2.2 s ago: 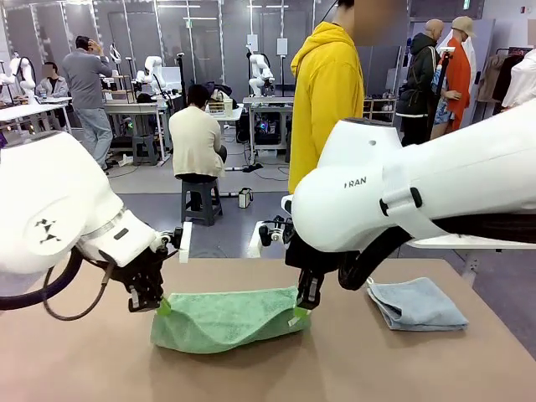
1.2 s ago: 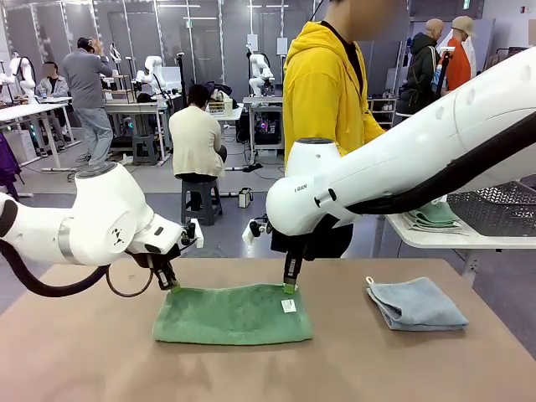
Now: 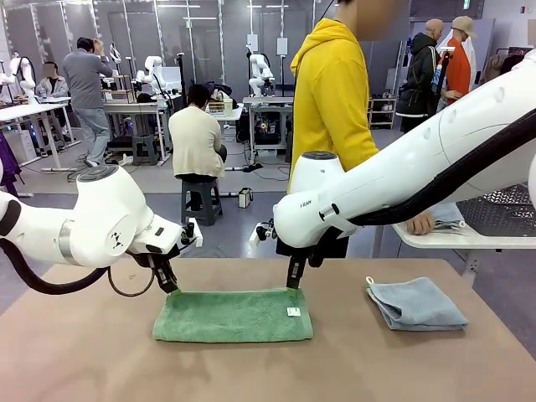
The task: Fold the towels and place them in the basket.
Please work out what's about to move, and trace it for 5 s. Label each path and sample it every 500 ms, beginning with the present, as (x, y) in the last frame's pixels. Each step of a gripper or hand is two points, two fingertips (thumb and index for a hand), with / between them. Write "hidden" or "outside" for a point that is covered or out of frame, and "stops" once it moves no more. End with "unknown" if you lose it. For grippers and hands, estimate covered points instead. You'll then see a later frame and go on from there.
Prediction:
dark gray perforated basket: (504, 208) (504, 208) (504, 208) (504, 208) (504, 208) hidden hidden hidden (423, 173) hidden hidden
stack of green and blue towels: (436, 216) (436, 216) (436, 216) (436, 216) (436, 214) hidden hidden hidden (446, 137) hidden hidden
hand on the left: (434, 223)/(429, 232) outside outside outside (442, 222)/(437, 230) outside outside outside (441, 136)/(446, 144) outside outside
robot's left gripper: (177, 295)/(171, 273) (177, 293)/(170, 267) (175, 294)/(168, 268) (175, 294)/(168, 268) (150, 293)/(137, 268) (117, 296)/(93, 274) (101, 297)/(74, 277) stops
robot's right gripper: (296, 278)/(290, 297) (292, 273)/(285, 294) (291, 273)/(284, 294) (291, 273)/(284, 294) (308, 273)/(295, 294) (324, 288)/(295, 304) (325, 300)/(292, 309) (327, 300)/(293, 308) (324, 308)/(289, 312) (320, 310)/(285, 312) (301, 315)/(299, 315)

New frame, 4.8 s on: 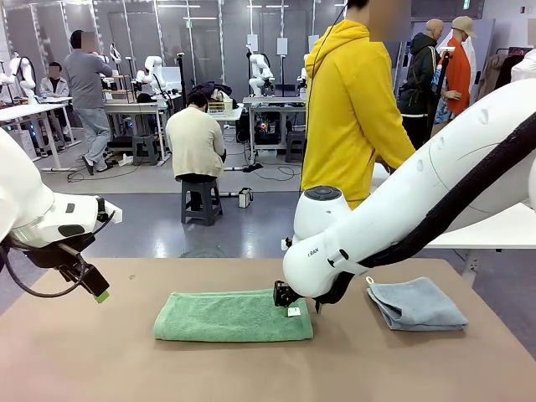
green towel: (234, 316) (236, 316) (240, 316) (248, 314) (260, 309) (262, 309) (254, 313) (252, 313) stops
robot's right gripper: (311, 314)/(292, 315) (306, 312)/(291, 313) (299, 312)/(296, 312) (316, 302)/(313, 302) (321, 264)/(318, 265) (271, 273)/(267, 274) (244, 291)/(241, 292) (242, 296)/(222, 297) (245, 290)/(216, 290) (252, 284)/(214, 283) (252, 284)/(214, 282)

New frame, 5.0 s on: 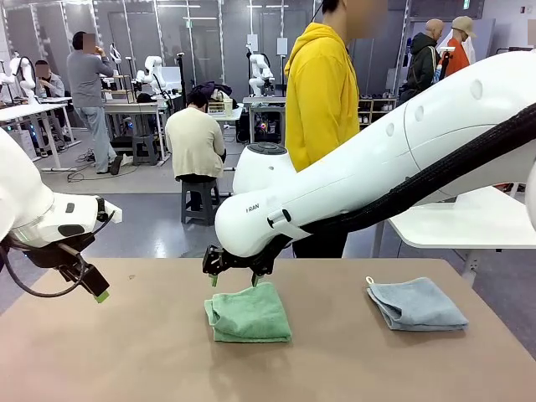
green towel: (249, 314) (249, 314) (249, 314) (249, 314) (249, 314) (249, 314) (249, 314) (249, 314) (248, 314) (241, 314) (235, 313)
hand on the left: outside (343, 229)/(338, 236) (343, 231)/(338, 238) (343, 232)/(337, 240) (341, 232)/(336, 240) (340, 232)/(335, 240) (325, 236)/(320, 243) (306, 241)/(300, 248) (276, 244)/(271, 250) (256, 241)/(253, 248) (277, 231)/(274, 238)
robot's right gripper: (252, 284)/(214, 282) (252, 284)/(214, 282) (252, 284)/(214, 282) (253, 279)/(216, 277) (300, 257)/(267, 242) (306, 291)/(280, 267) (295, 307)/(273, 281) (292, 316)/(270, 289) (282, 317)/(261, 291) (263, 312)/(257, 305) (261, 310)/(260, 310)

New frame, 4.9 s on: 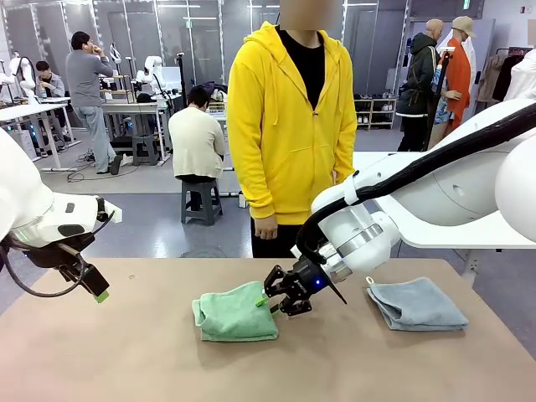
green towel: (235, 313) (235, 312) (235, 312) (239, 312) (269, 300) (304, 289) (356, 283) (382, 279) (392, 283) (396, 291) (399, 295)
hand on the left: (276, 233)/(272, 240) (284, 225)/(280, 232) stops
robot's right gripper: (265, 315)/(257, 305) (262, 311)/(260, 310) (262, 311)/(261, 310) (265, 310)/(264, 308) (286, 287)/(284, 286) (319, 267)/(317, 267) (373, 261)/(372, 260) (399, 260)/(398, 260) (412, 267)/(411, 267) (421, 286)/(420, 285) (434, 292)/(420, 288)

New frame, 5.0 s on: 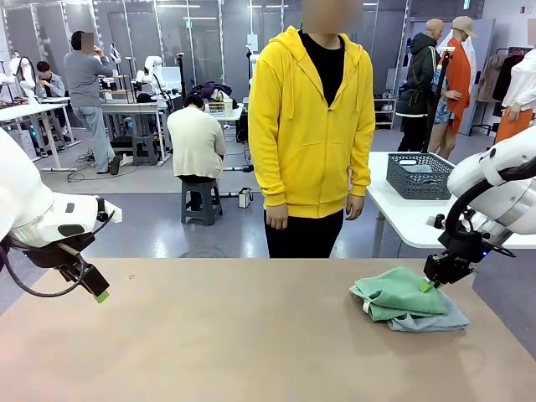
green towel: (399, 295) (397, 295) (397, 295) (397, 295) (398, 295) (399, 295) (400, 295) (378, 271) (379, 199) (413, 119) (430, 132)
light blue towel: (419, 307) (419, 307) (419, 307) (419, 307) (419, 307) (419, 307) (419, 307) (389, 287) (388, 223) (415, 152) (417, 164)
hand on the left: (286, 223)/(282, 229) (290, 225)/(286, 231) (292, 228)/(288, 235) (296, 238)/(291, 245) (320, 253)/(311, 266) (355, 271)/(341, 292) (391, 288)/(371, 317) (369, 260)/(354, 282) (374, 193)/(371, 208) (414, 123)/(422, 134) (436, 132)/(437, 139)
hand on the right: (348, 213)/(348, 219) (350, 214)/(351, 221) (351, 215)/(353, 222) (354, 220)/(356, 227) (354, 221)/(355, 228) (351, 218)/(352, 225) (348, 214)/(348, 222) (348, 207)/(349, 214) (368, 183)/(371, 192) (400, 153)/(407, 163) (404, 151)/(409, 157)
robot's right gripper: (434, 292)/(420, 288) (440, 284)/(421, 280) (447, 271)/(421, 266) stops

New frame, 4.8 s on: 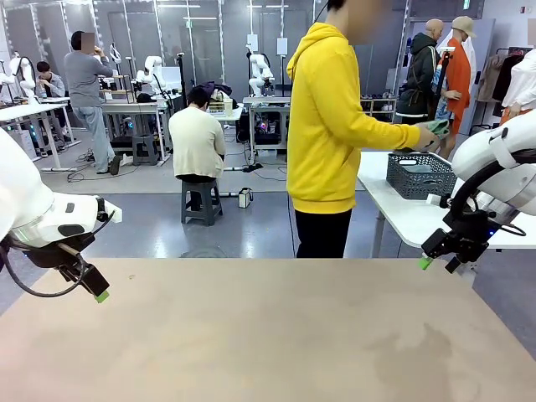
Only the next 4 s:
green towel: (430, 131) (429, 134) (427, 142) (423, 165) (421, 164) stops
hand on the left: (435, 132)/(438, 140) (436, 131)/(437, 139) (437, 136)/(436, 144) (433, 165)/(430, 173) (401, 191)/(396, 199) (370, 217)/(362, 224) (346, 236)/(336, 243) (349, 228)/(340, 235) (352, 220)/(343, 228)

